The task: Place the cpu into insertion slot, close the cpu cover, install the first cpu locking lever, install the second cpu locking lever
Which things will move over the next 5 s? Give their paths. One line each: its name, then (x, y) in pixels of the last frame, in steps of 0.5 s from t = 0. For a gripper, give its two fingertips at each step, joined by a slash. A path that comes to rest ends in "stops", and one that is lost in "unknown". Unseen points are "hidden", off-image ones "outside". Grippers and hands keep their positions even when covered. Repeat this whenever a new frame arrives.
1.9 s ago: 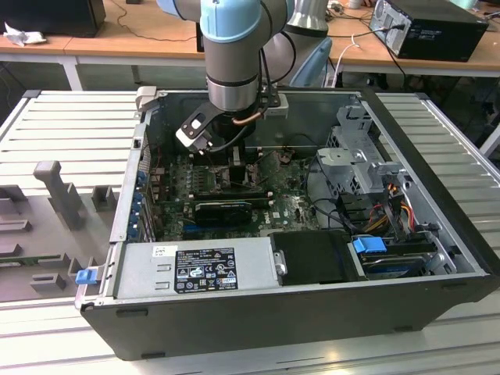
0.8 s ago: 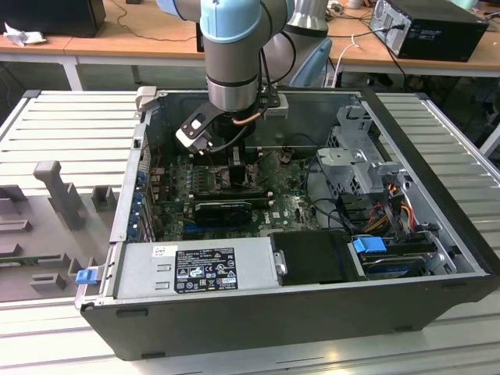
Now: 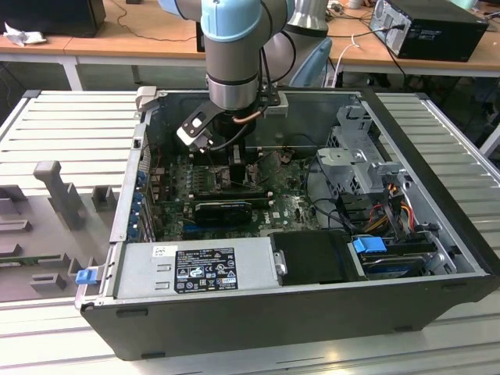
gripper: (236, 188)/(235, 170) (237, 188)/(235, 170) (237, 185)/(235, 167) (237, 180)/(236, 170) (236, 175)/(236, 174) (236, 172)/(236, 172) (237, 171)/(237, 171) (242, 171)/(242, 171) (242, 169)/(242, 169) (243, 165)/(243, 165) (243, 164)/(243, 164)

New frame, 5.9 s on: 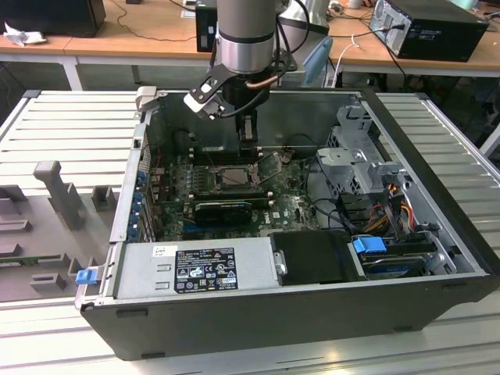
gripper: (245, 158)/(245, 158) (251, 157)/(251, 157) (252, 155)/(252, 155) (255, 154)/(255, 153) (260, 154)/(259, 153) (262, 151)/(262, 151) (264, 150)/(264, 150) (268, 150)/(268, 150) (273, 150)/(273, 149) (276, 149)/(276, 149) (279, 149)/(279, 149)

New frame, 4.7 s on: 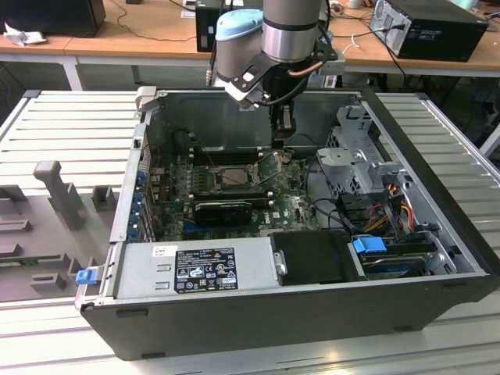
gripper: (277, 149)/(277, 149) (280, 149)/(280, 149) (284, 149)/(284, 149) (286, 150)/(286, 149) (289, 153)/(289, 152) (290, 157)/(290, 157) (289, 163)/(289, 162) (285, 165)/(285, 164) (282, 165)/(282, 165) stops

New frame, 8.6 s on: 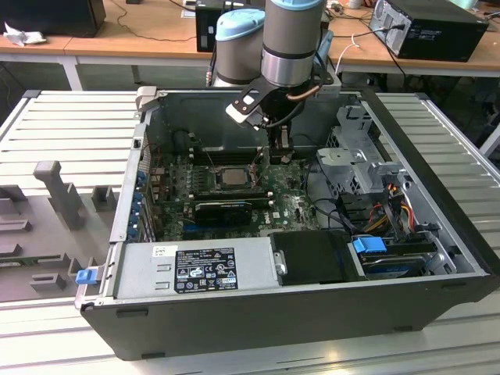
metal CPU socket cover: (260, 164) (260, 164) (259, 164) (258, 163) (258, 163) (257, 163) (255, 163) (254, 163) (253, 163) (250, 165) (245, 169)
gripper: (274, 165)/(274, 165) (273, 165)/(273, 165) (272, 165)/(272, 165) (271, 165)/(271, 165) (269, 165)/(269, 165) (268, 165)/(268, 165) (266, 165)/(266, 165) (265, 165)/(265, 165) (263, 165)/(263, 165) stops

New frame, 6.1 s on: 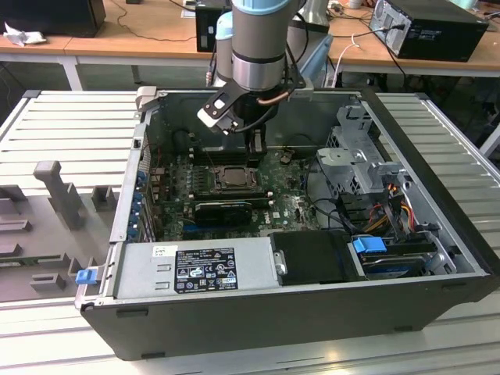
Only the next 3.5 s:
gripper: (252, 168)/(252, 168) (245, 171)/(245, 171) (235, 172)/(234, 171) (231, 172)/(231, 172) (231, 171)/(231, 171) (231, 170)/(231, 170) (231, 169)/(231, 168) (231, 162)/(231, 162)

